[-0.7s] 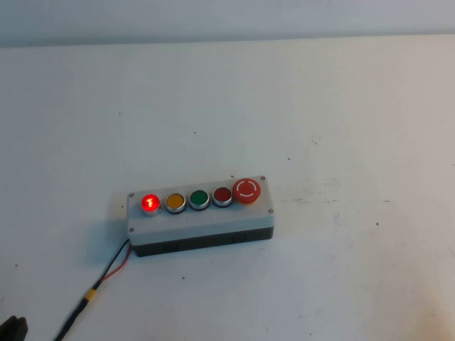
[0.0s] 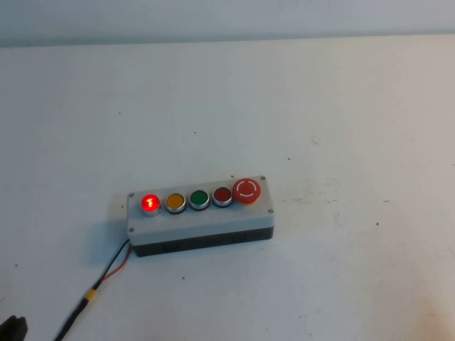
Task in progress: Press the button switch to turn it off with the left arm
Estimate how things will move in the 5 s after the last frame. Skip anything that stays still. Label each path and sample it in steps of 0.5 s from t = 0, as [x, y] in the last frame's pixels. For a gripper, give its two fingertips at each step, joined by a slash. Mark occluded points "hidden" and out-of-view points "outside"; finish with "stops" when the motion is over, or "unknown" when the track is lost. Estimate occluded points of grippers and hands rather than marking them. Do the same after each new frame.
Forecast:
robot's left gripper: [19, 329]/[19, 329] [18, 328]/[18, 328] [17, 296]/[17, 296] [42, 291]/[42, 291] [67, 246]/[67, 246] [150, 203]/[150, 203] [156, 197]/[156, 197] [152, 203]/[152, 203] [153, 202]/[153, 202] [152, 197]/[152, 197] [98, 156]/[98, 156]

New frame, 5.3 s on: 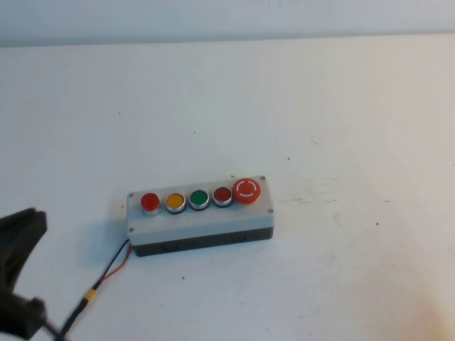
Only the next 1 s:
robot's left gripper: [41, 222]/[41, 222] [10, 268]/[10, 268] [31, 303]/[31, 303]

